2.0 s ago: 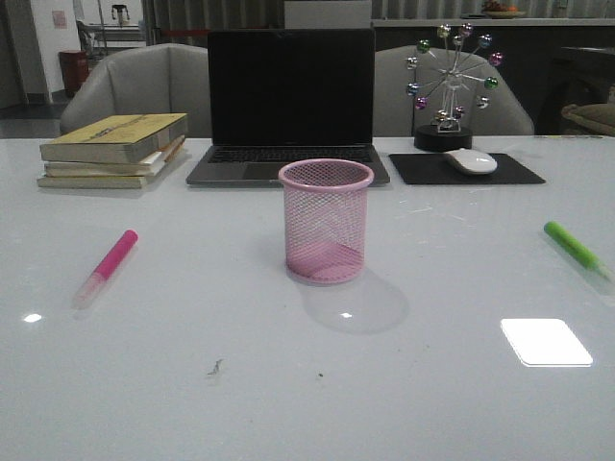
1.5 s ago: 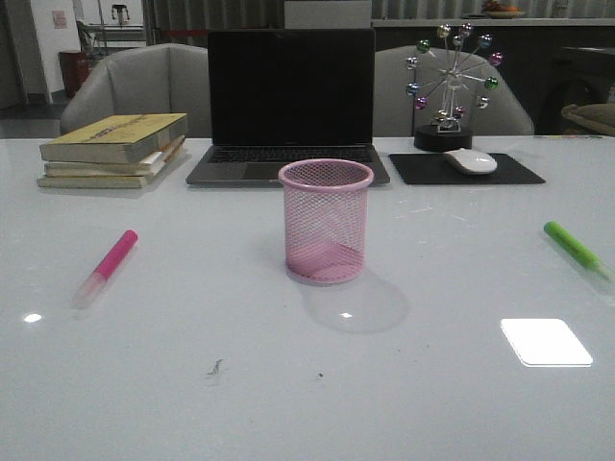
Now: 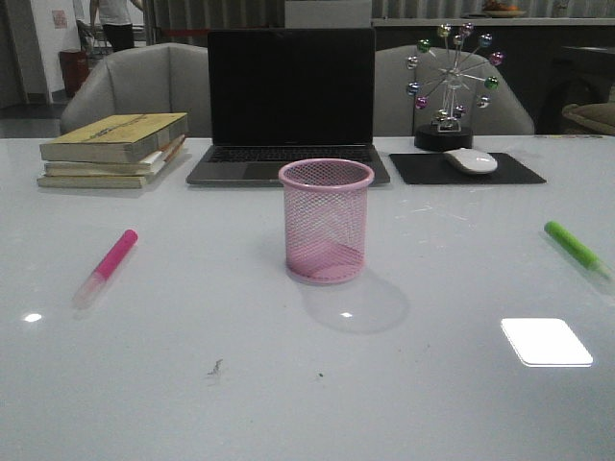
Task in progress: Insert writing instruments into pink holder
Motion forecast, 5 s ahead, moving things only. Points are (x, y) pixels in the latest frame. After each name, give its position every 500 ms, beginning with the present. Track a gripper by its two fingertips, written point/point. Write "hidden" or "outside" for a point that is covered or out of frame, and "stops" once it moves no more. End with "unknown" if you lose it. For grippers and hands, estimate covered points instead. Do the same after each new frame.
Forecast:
green highlighter pen: (579, 253) (579, 253) (579, 253) (579, 253) (580, 253) (582, 253) (585, 252) (522, 153) (442, 57) (361, 91) (322, 185)
robot's right gripper: outside outside outside (587, 179)/outside (561, 220)/(608, 221) (547, 243)/(591, 246) (556, 248)/(583, 249) (527, 215)/(554, 216) (420, 12)/(446, 14) (300, 50)/(326, 50) (291, 118)/(330, 114)

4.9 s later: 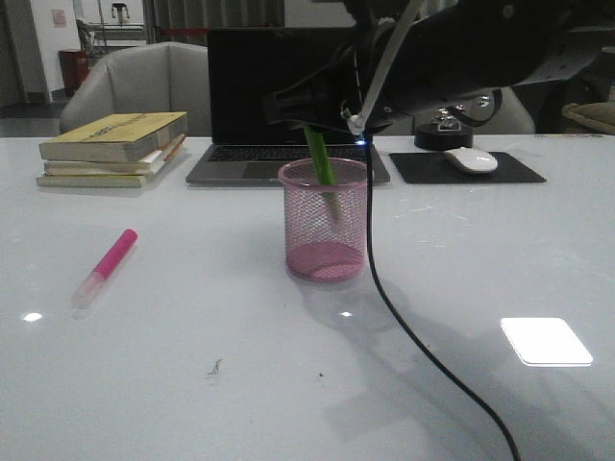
green highlighter pen: (323, 170) (322, 206) stops
robot's left gripper: outside outside outside outside outside/(21, 38) (80, 125)/(122, 127) (92, 207)/(132, 210) (97, 235)/(136, 239) (102, 233)/(140, 237) (104, 248)/(143, 252) (116, 250)/(134, 252)
robot's right gripper: (296, 117)/(326, 114) (315, 37)/(357, 36) outside outside outside outside outside stops

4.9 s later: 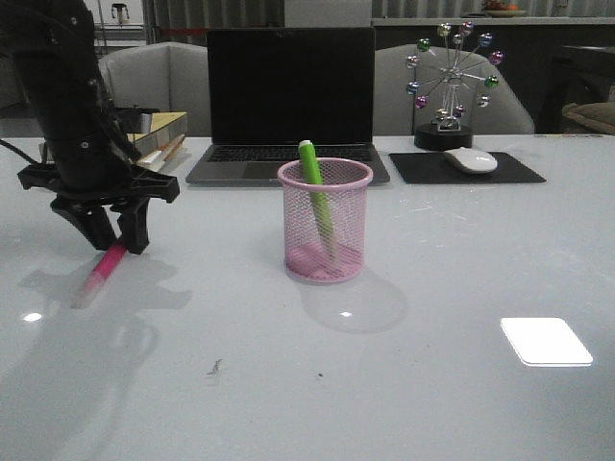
pink highlighter pen: (104, 268) (96, 262) (232, 42) (323, 80) (322, 155) (330, 179) (339, 203) (341, 207) stops
robot's left gripper: (111, 250)/(138, 252) (127, 240)/(144, 241) outside (343, 7)/(364, 4) (332, 91)/(352, 90) (316, 62)/(357, 58) outside outside outside stops

